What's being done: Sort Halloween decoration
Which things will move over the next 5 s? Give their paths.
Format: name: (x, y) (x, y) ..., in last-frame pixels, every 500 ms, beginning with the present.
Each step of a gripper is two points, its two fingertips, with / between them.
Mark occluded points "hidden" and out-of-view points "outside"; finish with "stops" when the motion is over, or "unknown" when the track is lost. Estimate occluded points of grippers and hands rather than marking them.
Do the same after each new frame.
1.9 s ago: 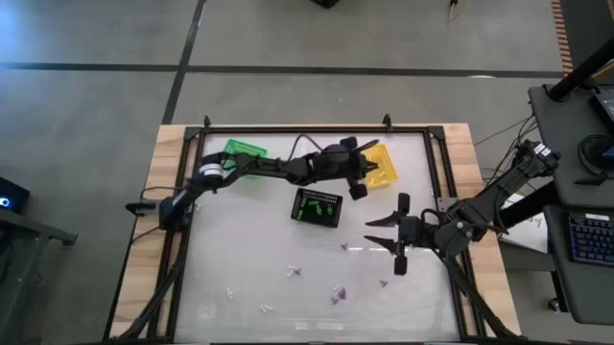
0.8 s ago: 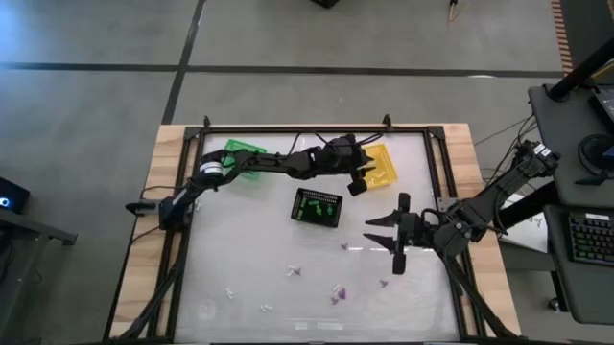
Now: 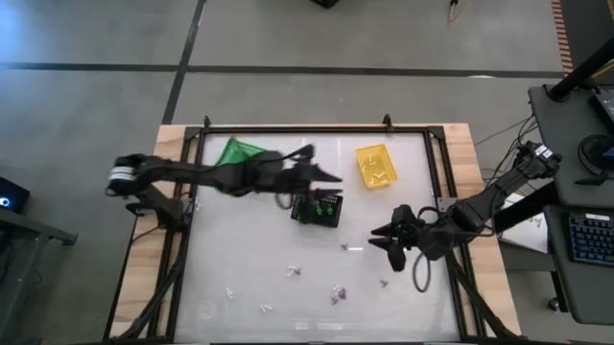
purple Halloween decoration: (344, 246) (344, 246) hidden hidden hidden hidden hidden hidden (259, 160) (253, 159) (248, 158)
robot's left gripper: (342, 180)/(342, 188) (290, 198)/(291, 205) (265, 201)/(265, 209) (261, 200)/(260, 208) (259, 201)/(258, 208) (259, 201)/(258, 209) (259, 202)/(259, 210) (239, 189)/(239, 197) stops
robot's right gripper: (369, 240)/(371, 233) (362, 231)/(366, 225) (353, 240)/(357, 234) (342, 247)/(346, 241) (341, 247)/(345, 240) (343, 244)/(344, 244) (331, 249)/(331, 249) (276, 205)/(276, 205) (258, 158)/(258, 158) (249, 153)/(249, 153) (247, 155)/(249, 152)

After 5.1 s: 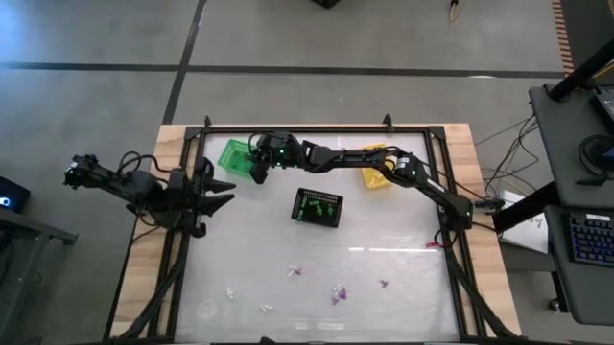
robot's left gripper: (235, 188)/(235, 196) (241, 195)/(240, 202) (256, 224)/(255, 231) (268, 252)/(267, 259) (285, 269)/(284, 276) (290, 276)/(290, 283) (288, 270)/(288, 276) stops
robot's right gripper: (247, 155)/(250, 151) (259, 174)/(262, 168) (301, 215)/(302, 208) (335, 240)/(335, 233) (356, 245)/(357, 238) (362, 244)/(363, 238) (363, 249)/(364, 242) stops

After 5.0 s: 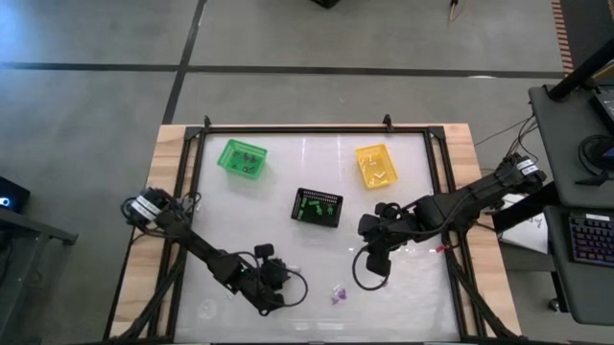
white miniature bone: (290, 273) (289, 274) (292, 272) (306, 264) (320, 257) (327, 255) (330, 252) (334, 249) hidden hidden hidden
robot's left gripper: (288, 272)/(289, 276) (287, 275)/(287, 275) (288, 269)/(288, 269) (302, 268)/(302, 268) (319, 256)/(319, 256) (328, 253)/(328, 253) (332, 252)/(332, 252) (332, 251)/(332, 251) (331, 247)/(332, 248) (319, 222)/(324, 232) (317, 221)/(322, 230)
robot's right gripper: (363, 249)/(364, 242) (363, 249)/(364, 242) (347, 255)/(347, 248) (331, 255)/(330, 247) (333, 257)/(332, 249) (333, 256)/(331, 247) (332, 254)/(330, 245) (330, 250)/(329, 242) (330, 247)/(330, 246) (335, 207)/(336, 206) (378, 166)/(379, 166)

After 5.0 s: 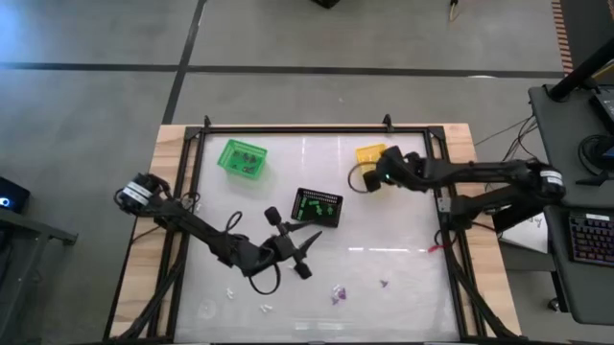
white miniature bone: (292, 267) hidden (292, 267) (292, 267) (292, 267) (292, 267) (292, 267) (292, 266) (295, 256) (306, 247) (320, 245)
robot's left gripper: (317, 221)/(322, 230) (302, 222)/(303, 224) (276, 244)/(276, 244) (275, 251)/(275, 259) (284, 257)/(283, 267) (291, 262)/(291, 272) (291, 261)/(291, 269) (290, 264)/(290, 264) (289, 253)/(289, 253) (294, 244)/(294, 244) (312, 246)/(312, 246)
robot's right gripper: (378, 166)/(379, 166) (377, 167)/(380, 166) (372, 168)/(381, 164) (367, 174)/(374, 169) (362, 195)/(368, 188) (362, 199)/(368, 193) (362, 200)/(368, 193) (362, 200)/(368, 193) (349, 212)/(354, 204) (334, 229)/(335, 219) (340, 240)/(339, 229)

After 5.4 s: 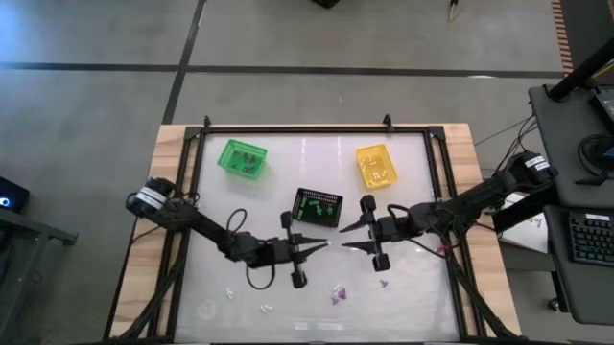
white miniature bone: (330, 242) (339, 239) (343, 240) (344, 241) (344, 238) (364, 185) (372, 167) (372, 168) (372, 169) hidden hidden
robot's left gripper: (327, 242)/(327, 242) (340, 240)/(340, 240) (341, 240)/(341, 240) (342, 242)/(342, 242) (341, 236)/(342, 242) (335, 231)/(337, 236) (335, 230)/(337, 235) (335, 231)/(337, 236) (335, 232)/(337, 237) (315, 245)/(316, 251) (263, 287)/(261, 292)
robot's right gripper: (342, 243)/(339, 233) (343, 248)/(340, 237) (342, 245)/(341, 238) (342, 242)/(341, 242) (342, 241)/(342, 241) (361, 174)/(361, 173) (381, 170)/(382, 170) (377, 172)/(379, 171) (373, 169)/(379, 167) (357, 180)/(363, 176) (352, 186)/(357, 181)

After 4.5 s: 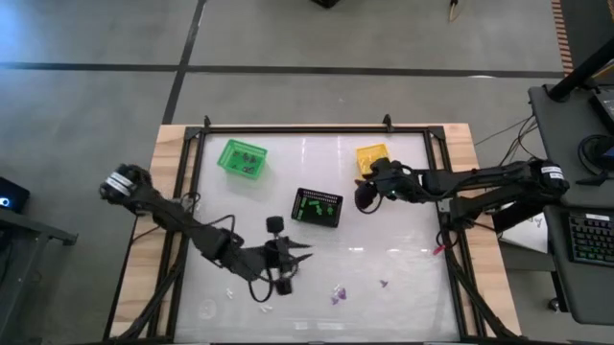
white miniature bone: (229, 293) hidden hidden hidden hidden hidden hidden hidden (286, 267) (297, 264) (303, 251)
robot's left gripper: (312, 247)/(313, 253) (260, 288)/(259, 293) (238, 294)/(237, 299) (232, 288)/(230, 295) (232, 286)/(230, 292) (232, 284)/(230, 289) (229, 280)/(227, 285) (229, 281)/(229, 282) (265, 266)/(265, 266) (296, 265)/(296, 265) (302, 252)/(302, 252)
robot's right gripper: (356, 181)/(362, 176) (352, 186)/(357, 181) (352, 187)/(357, 182) (351, 187)/(357, 182) (351, 188)/(357, 182) (351, 188)/(357, 182) (351, 188)/(357, 182) (351, 188)/(357, 183) (338, 202)/(341, 194) (313, 248)/(311, 237) (298, 258)/(296, 247)

